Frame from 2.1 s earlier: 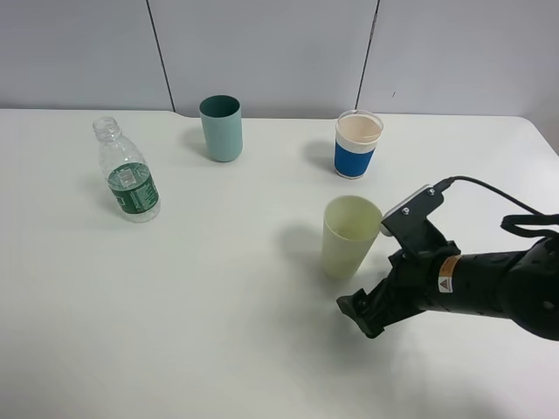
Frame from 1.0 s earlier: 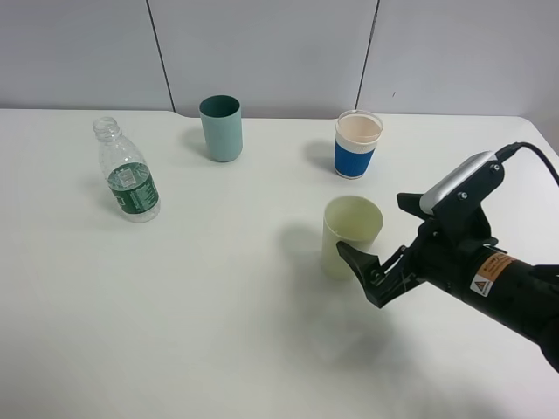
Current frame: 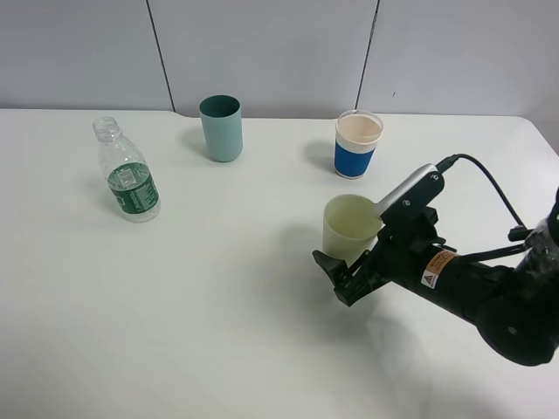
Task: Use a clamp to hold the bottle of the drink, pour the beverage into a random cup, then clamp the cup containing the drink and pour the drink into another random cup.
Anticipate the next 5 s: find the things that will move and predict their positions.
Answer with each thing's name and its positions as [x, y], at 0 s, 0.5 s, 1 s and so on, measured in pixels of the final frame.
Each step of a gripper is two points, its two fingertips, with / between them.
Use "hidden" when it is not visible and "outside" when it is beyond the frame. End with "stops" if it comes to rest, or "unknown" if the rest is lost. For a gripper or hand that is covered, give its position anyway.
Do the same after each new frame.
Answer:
pale green cup: [350, 236] [349, 234] [349, 234] [385, 174] [403, 133] [423, 108] [440, 85] [438, 77] [440, 80] [431, 81] [421, 81]
black robot gripper: [314, 253]/[371, 212] [321, 256]/[365, 226] [322, 255]/[364, 227] [350, 196]/[396, 176] [367, 153]/[413, 139] [395, 118]/[435, 110] [419, 84]/[455, 84] [417, 72]/[452, 77] [419, 76]/[454, 79] [410, 81]/[446, 81] [398, 86]/[435, 82]

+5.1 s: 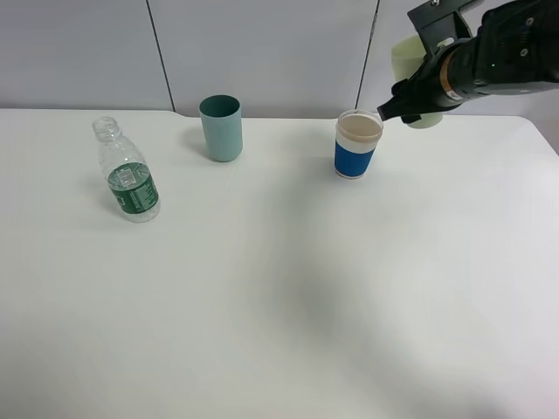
pale green cup: [419, 81] [408, 85] [404, 90] [403, 86] [404, 79] [407, 74] [409, 72] [410, 65] [412, 61] [413, 59] [416, 57]
black robot gripper: [397, 87]/[433, 82] [381, 96]/[420, 88] [382, 106]/[417, 93] [388, 103]/[417, 88] [395, 102]/[419, 80] [400, 101]/[421, 75] [403, 100]/[423, 72] [405, 94]/[424, 67] [407, 92]/[425, 63] [409, 89]/[426, 61] [412, 87]/[429, 59]

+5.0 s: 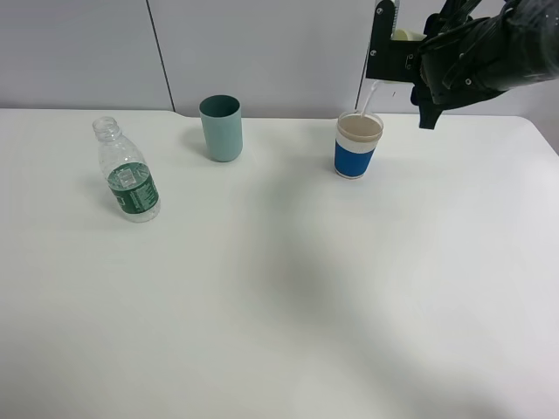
pale green cup: [417, 57] [417, 59] [418, 61] [418, 63] [419, 65] [420, 67] [412, 62] [391, 48] [313, 37] [250, 46] [228, 87]
black robot gripper: [412, 87]/[430, 58] [416, 89]/[429, 59] [419, 91]/[429, 59] [423, 92]/[428, 59] [427, 95]/[428, 60] [430, 96]/[428, 61] [408, 92]/[425, 63] [374, 82]/[409, 53] [296, 47]/[335, 46] [220, 70]/[264, 55] [203, 117]/[247, 94]

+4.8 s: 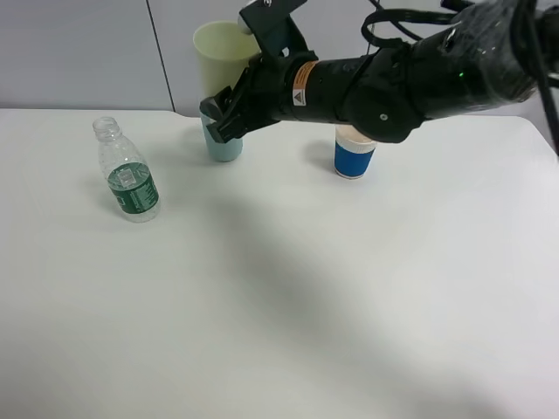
pale green cup: [226, 73] [230, 109] [240, 147] [247, 152] [250, 175] [250, 185] stops
black robot gripper: [202, 105]/[246, 82] [204, 135]/[247, 111] [214, 170]/[257, 146] [223, 175]/[264, 151] [229, 197]/[268, 173] [230, 206]/[269, 181] [222, 199]/[273, 165] [215, 145]/[270, 103] [274, 77]/[330, 49] [373, 27]/[418, 11] [507, 7]/[546, 0]

